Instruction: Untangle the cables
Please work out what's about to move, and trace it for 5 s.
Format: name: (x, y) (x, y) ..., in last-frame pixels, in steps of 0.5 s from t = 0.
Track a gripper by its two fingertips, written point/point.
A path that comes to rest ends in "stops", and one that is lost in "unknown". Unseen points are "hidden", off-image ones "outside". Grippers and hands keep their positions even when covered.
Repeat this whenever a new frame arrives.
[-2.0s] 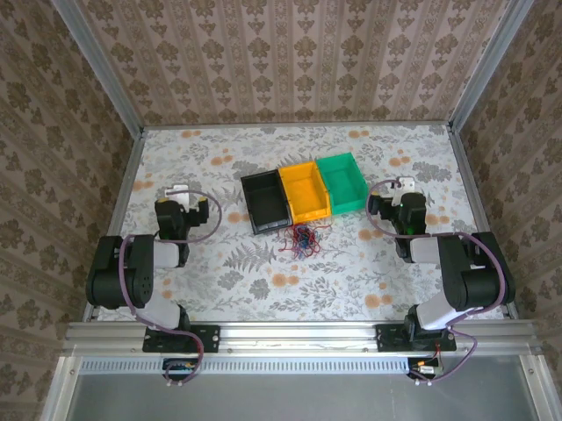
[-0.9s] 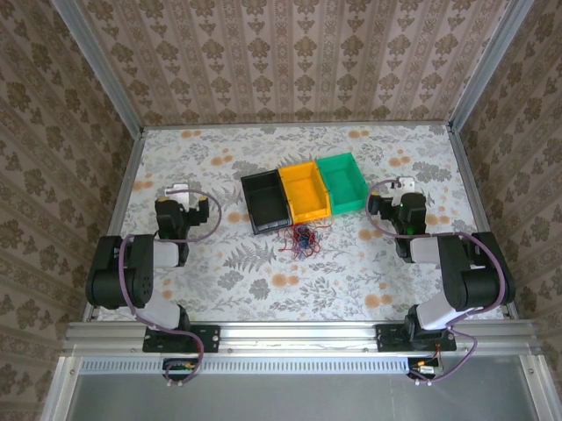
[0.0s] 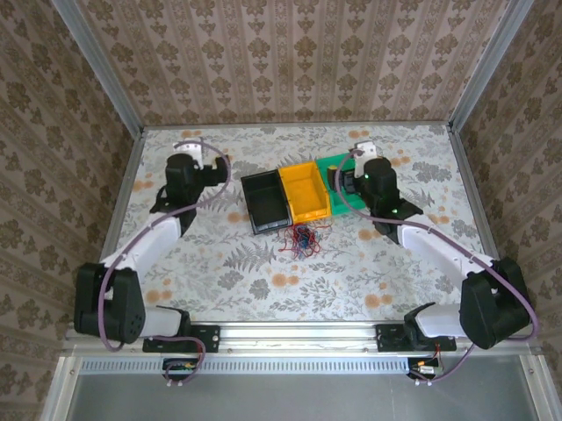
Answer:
black bin: (266, 202) (266, 202) (264, 201) (265, 189) stops
tangled cable bundle: (303, 240) (303, 240) (303, 240) (303, 240) (303, 240) (301, 239) (301, 238) (305, 236) (309, 232) (312, 232) (314, 223)
red cable: (299, 239) (299, 239) (299, 239) (299, 239) (299, 239) (299, 238) (300, 237) (303, 235) (308, 232) (312, 231) (314, 221)
red cable: (306, 243) (306, 243) (306, 243) (306, 243) (306, 243) (304, 242) (304, 241) (307, 238) (312, 235) (315, 234) (318, 225)
red cable: (303, 241) (303, 241) (303, 241) (303, 241) (303, 241) (301, 240) (301, 239) (305, 237) (310, 233) (314, 232) (317, 223)
robot's left gripper: (190, 158)/(222, 157) (236, 202)/(263, 199) (244, 200)/(249, 198) (244, 175)/(260, 171) (237, 181)/(266, 179) (266, 208)/(289, 221) (268, 219)/(285, 228) (272, 220)/(290, 230) (290, 221)/(306, 233) (303, 228)/(303, 228) (302, 219)/(302, 219)
robot's right gripper: (336, 167)/(368, 160) (327, 175)/(355, 171) (328, 178)/(351, 175) (314, 208)/(334, 201) (310, 238)/(321, 233) (307, 235)/(314, 232) (304, 229)/(313, 226) (305, 223)/(305, 223) (312, 217)/(312, 217) (321, 213)/(321, 213) (356, 201)/(356, 201)

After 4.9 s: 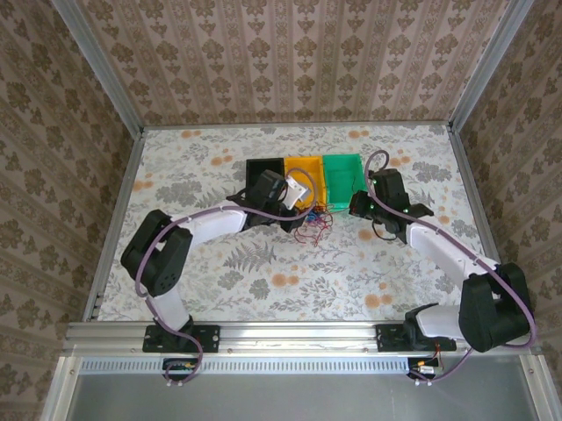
black bin: (265, 187) (265, 187) (265, 187) (264, 187) (261, 187) (258, 187) (257, 187) (257, 187) (258, 184) (263, 172) (266, 170)
yellow bin: (305, 185) (305, 185) (305, 185) (303, 186) (300, 186) (298, 187) (297, 188) (297, 188) (298, 185) (302, 174) (305, 173)
tangled cable bundle: (314, 222) (311, 225) (307, 228) (301, 228) (292, 227) (283, 226) (279, 228) (276, 233) stops
red cable: (315, 220) (311, 222) (307, 224) (302, 224) (294, 223) (286, 221) (282, 223) (280, 228) stops
red cable: (319, 225) (315, 228) (310, 232) (304, 232) (296, 230) (287, 229) (282, 231) (278, 236) stops
red cable: (318, 222) (314, 225) (309, 229) (304, 229) (296, 227) (288, 225) (284, 228) (281, 233) stops
robot's left gripper: (302, 218)/(302, 218) (288, 232)/(289, 232) (288, 234)/(288, 234) (285, 233)/(285, 233) (268, 235)/(268, 235) (257, 242)/(259, 242) (246, 230)/(268, 238) (242, 222)/(265, 229) (245, 222)/(268, 227) (247, 219)/(270, 224) (242, 210)/(264, 213)
robot's right gripper: (356, 201)/(356, 201) (363, 197)/(363, 197) (350, 200)/(350, 200) (353, 188)/(353, 188) (345, 149)/(345, 149) (340, 154)/(340, 154) (310, 214)/(319, 210) (311, 191)/(326, 189) (313, 181)/(319, 181) (319, 171)/(327, 172) (299, 178)/(311, 176)

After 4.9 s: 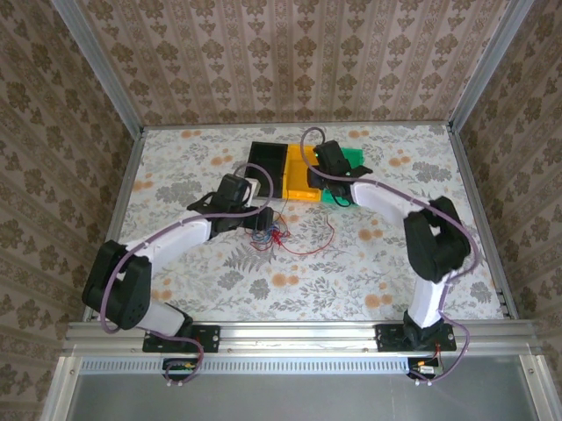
tangled cable bundle: (275, 236) (275, 236) (275, 236) (275, 236) (275, 236) (275, 236) (275, 236) (275, 236) (275, 231) (266, 232) (263, 232)
red cable: (278, 231) (278, 231) (278, 231) (278, 231) (278, 231) (279, 230) (280, 230) (281, 229) (297, 218) (333, 193) (342, 177)
red cable: (278, 238) (278, 238) (278, 238) (278, 238) (278, 238) (278, 238) (278, 238) (278, 238) (279, 235) (269, 236) (266, 237)
red cable: (280, 235) (280, 235) (280, 235) (280, 235) (280, 235) (280, 235) (281, 235) (282, 235) (283, 231) (273, 230) (270, 230)
robot's left gripper: (243, 211)/(267, 216) (242, 214)/(263, 217) (244, 218)/(264, 220) (245, 221)/(265, 224) (249, 223)/(269, 226) (248, 220)/(267, 224) (249, 216)/(268, 220) (261, 222)/(275, 226) (272, 222)/(273, 222) (255, 227)/(255, 227) (256, 227)/(257, 227)
robot's right gripper: (313, 175)/(328, 174) (283, 212)/(290, 209) (279, 215)/(285, 213) (275, 215)/(280, 213) (276, 218)/(280, 216) (278, 219)/(283, 217) (283, 220)/(286, 219) (286, 217)/(287, 217) (302, 210)/(302, 210) (361, 173)/(362, 173) (366, 157)/(366, 157)

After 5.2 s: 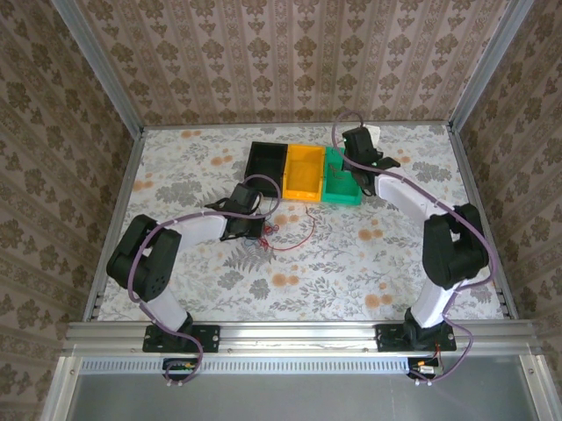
tangled cable bundle: (263, 232) (263, 232) (263, 232) (263, 232) (263, 232) (269, 218) (276, 218) (283, 218) stops
red cable: (266, 237) (266, 237) (266, 237) (266, 237) (266, 237) (276, 220) (285, 219) (294, 217) stops
red cable: (270, 230) (270, 230) (270, 230) (270, 230) (270, 230) (277, 217) (284, 215) (292, 214) stops
robot's left gripper: (256, 227)/(256, 227) (257, 227)/(257, 227) (258, 228)/(258, 228) (258, 228)/(258, 228) (258, 227)/(258, 227) (260, 221)/(260, 221) (265, 210)/(265, 210) (238, 234)/(257, 230) (258, 211)/(278, 215) (272, 207)/(290, 213) (279, 213)/(279, 214)
robot's right gripper: (362, 156)/(362, 156) (352, 172)/(352, 172) (343, 168)/(355, 168) (332, 180)/(346, 180) (308, 222)/(315, 221) (337, 189)/(338, 189) (359, 181)/(359, 181) (365, 191)/(365, 191) stops

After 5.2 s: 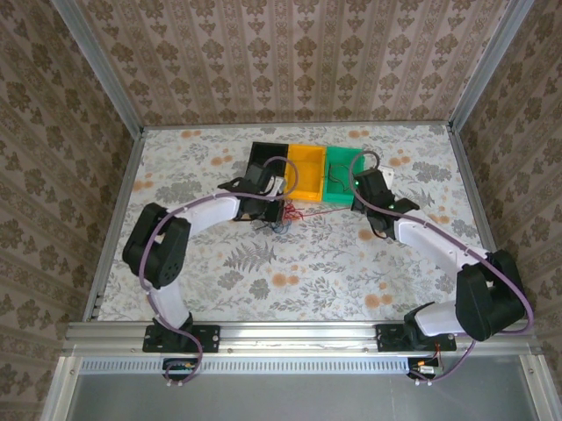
tangled cable bundle: (281, 215) (277, 229) (275, 235) (275, 235) (272, 234) (261, 228) (240, 232) (240, 234) (250, 231) stops
red cable: (292, 213) (283, 228) (282, 230) (282, 230) (286, 229) (320, 219) (348, 215) (332, 215) (307, 218) (300, 225) (299, 226)
red cable: (290, 210) (281, 221) (282, 223) (281, 223) (283, 223) (314, 215) (342, 212) (325, 210) (297, 210) (288, 222) (286, 225)
robot's left gripper: (278, 214)/(278, 214) (264, 231)/(269, 232) (267, 232)/(268, 232) (267, 232)/(267, 232) (267, 231)/(267, 231) (253, 228)/(253, 228) (220, 228)/(220, 228) (237, 223)/(254, 223) (254, 206)/(273, 208) (276, 213)/(288, 215) (278, 215)/(288, 217)
robot's right gripper: (371, 196)/(371, 196) (378, 199)/(391, 205) (311, 204)/(323, 201) (278, 234)/(285, 230) (284, 240)/(284, 240) (334, 216)/(334, 216) (359, 213)/(359, 213) (340, 210)/(340, 210) (303, 214)/(303, 214) (296, 222)/(297, 222) (297, 222)/(297, 222)

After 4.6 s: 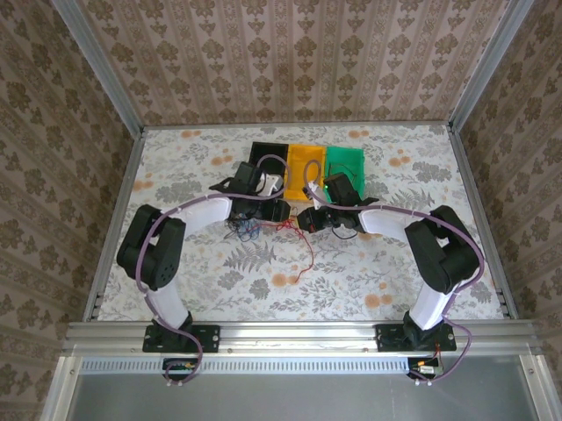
red cable: (299, 226) (301, 226) (329, 226) (351, 224) (346, 200) (342, 179) stops
red cable: (286, 225) (285, 224) (271, 221) (260, 217) (267, 212) (276, 208) (281, 215) (283, 217) (302, 193) (335, 178) (340, 181)
robot's left gripper: (276, 212)/(288, 214) (278, 216)/(289, 217) (285, 220)/(285, 220) (257, 209)/(257, 209) (261, 199)/(261, 199) (269, 199)/(270, 199) (270, 202)/(285, 202) (233, 196)/(251, 191) (230, 201)/(249, 196) (230, 201)/(248, 196) (228, 210)/(246, 206)
robot's right gripper: (296, 222)/(297, 222) (297, 222)/(297, 222) (302, 221)/(302, 221) (351, 215)/(351, 215) (346, 172)/(347, 172) (337, 163)/(348, 165) (299, 217)/(309, 214) (281, 219)/(290, 215) (290, 219)/(291, 219) (327, 171)/(328, 171) (304, 186)/(314, 184)

